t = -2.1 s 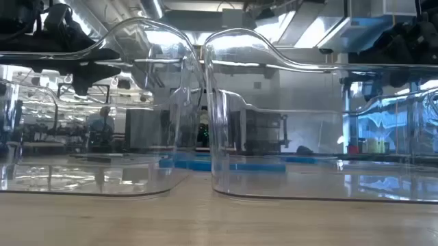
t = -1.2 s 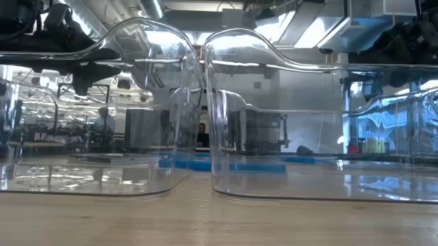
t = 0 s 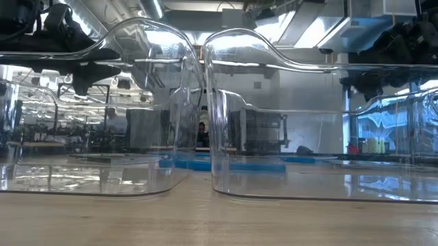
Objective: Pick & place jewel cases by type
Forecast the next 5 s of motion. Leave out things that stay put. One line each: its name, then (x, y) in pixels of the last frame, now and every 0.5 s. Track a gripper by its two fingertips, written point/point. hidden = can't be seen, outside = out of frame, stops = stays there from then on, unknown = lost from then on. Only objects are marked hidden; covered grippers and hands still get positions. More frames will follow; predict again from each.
robot's left gripper: (122, 72)/(120, 58) (122, 72)/(120, 58) (122, 72)/(120, 58) (122, 72)/(120, 58) (122, 72)/(121, 59) (123, 73)/(121, 61) (123, 68)/(122, 56) (125, 82)/(127, 72) (124, 81)/(126, 75) (93, 110)/(94, 107) (81, 123)/(79, 121)
robot's right gripper: (351, 66)/(338, 82) (351, 66)/(338, 82) (351, 66)/(338, 82) (351, 66)/(338, 82) (351, 67)/(338, 82) (351, 67)/(338, 82) (339, 70)/(334, 81) (334, 63)/(333, 73) (316, 52)/(314, 63) (262, 57)/(260, 60) (208, 92)/(202, 90)

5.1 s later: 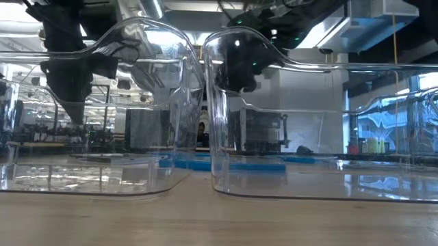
black jewel case: (115, 159) (115, 159) (119, 159) (123, 159) (133, 159) (139, 159) stops
robot's left gripper: (79, 126)/(76, 125) (65, 141)/(60, 143) (61, 150)/(56, 153) (90, 155)/(85, 158) (104, 151)/(100, 155) (123, 146)/(120, 151) (120, 148)/(117, 152) (98, 148)/(95, 152) (97, 161)/(90, 166) (109, 162)/(106, 164) (114, 159)/(109, 163)
robot's right gripper: (199, 101)/(194, 99) (178, 122)/(171, 119) (171, 137)/(169, 133) (179, 141)/(179, 138) (185, 157)/(185, 154) (190, 154)/(190, 152) (191, 163)/(189, 161) stops

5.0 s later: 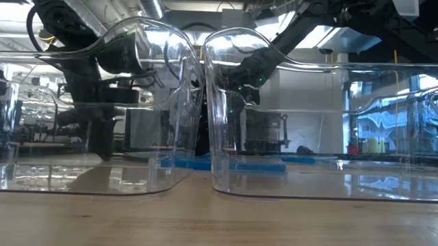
black jewel case: (141, 157) (142, 156) (143, 153) (144, 152) (144, 152) (144, 151) (148, 147) (152, 142) (156, 138) (160, 133) (163, 130)
robot's left gripper: (114, 159)/(109, 163) (115, 156)/(111, 159) (118, 148)/(114, 152) (118, 148)/(114, 151) (114, 150)/(115, 151) (112, 152)/(117, 150) (113, 151)/(119, 148) (120, 137)/(126, 133) (128, 125)/(133, 120) (131, 123)/(136, 117) (148, 101)/(153, 95)

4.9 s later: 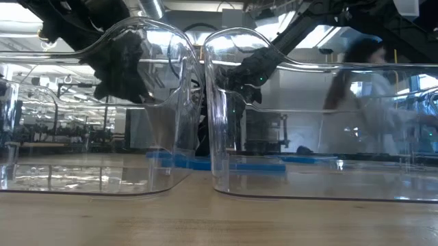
blue jewel case: (222, 165) (230, 165) (237, 165) (241, 165) stops
black jewel case: (164, 130) (162, 129) (160, 129) (149, 135) (124, 150) (109, 159) stops
robot's left gripper: (145, 103)/(150, 97) (146, 105)/(151, 99) (155, 96)/(160, 90) (153, 97)/(159, 92) (142, 109)/(145, 106) (111, 117)/(113, 117) (122, 108)/(125, 109) (122, 109)/(125, 111) (107, 118)/(103, 109) (109, 117)/(117, 111) (93, 143)/(101, 141)
robot's right gripper: (194, 164)/(189, 163) (192, 161)/(189, 160) (189, 158)/(186, 158) (185, 157)/(181, 157) (174, 154)/(171, 153) (176, 153)/(174, 152) (165, 142)/(164, 141) (161, 137)/(161, 137) (156, 135)/(157, 137) stops

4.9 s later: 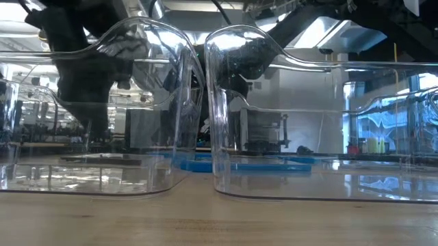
black jewel case: (109, 159) (109, 159) (109, 159) (113, 159) (128, 159) (143, 158) (144, 158) stops
clear plastic bin: (93, 120) (91, 118) (88, 117) (90, 87) (90, 88) (89, 96) (92, 94) (91, 102) (90, 109) (90, 115) (89, 115)
robot's left gripper: (96, 137)/(104, 134) (72, 154)/(82, 153) (66, 161)/(77, 162) (76, 163)/(86, 168) (92, 160)/(102, 161) (101, 160)/(111, 159) (102, 160)/(114, 160) (102, 161)/(116, 158) (100, 161)/(115, 159) (104, 159)/(120, 158) (117, 155)/(118, 159)
robot's right gripper: (157, 137)/(157, 139) (157, 137)/(157, 139) (157, 137)/(157, 139) (157, 138)/(158, 140) (167, 149)/(170, 150) (171, 152)/(173, 153) stops

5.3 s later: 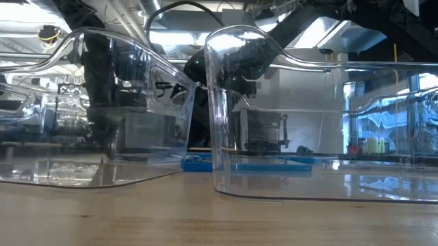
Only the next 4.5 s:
robot's left gripper: (114, 159)/(113, 160) (117, 157)/(115, 160) (126, 155)/(123, 157) (128, 154)/(119, 159) (126, 155)/(118, 160) (125, 155)/(117, 160) (125, 155)/(117, 160) (125, 155)/(117, 160) (125, 155)/(117, 160) (135, 151)/(121, 160)
robot's right gripper: (171, 153)/(173, 154) (177, 136)/(178, 134) (199, 150)/(199, 148) (198, 149)/(199, 148) (199, 154)/(200, 152) (199, 154)/(200, 152) (202, 152)/(203, 152) (204, 154)/(204, 153) (206, 153)/(206, 155) (206, 160)/(206, 161)

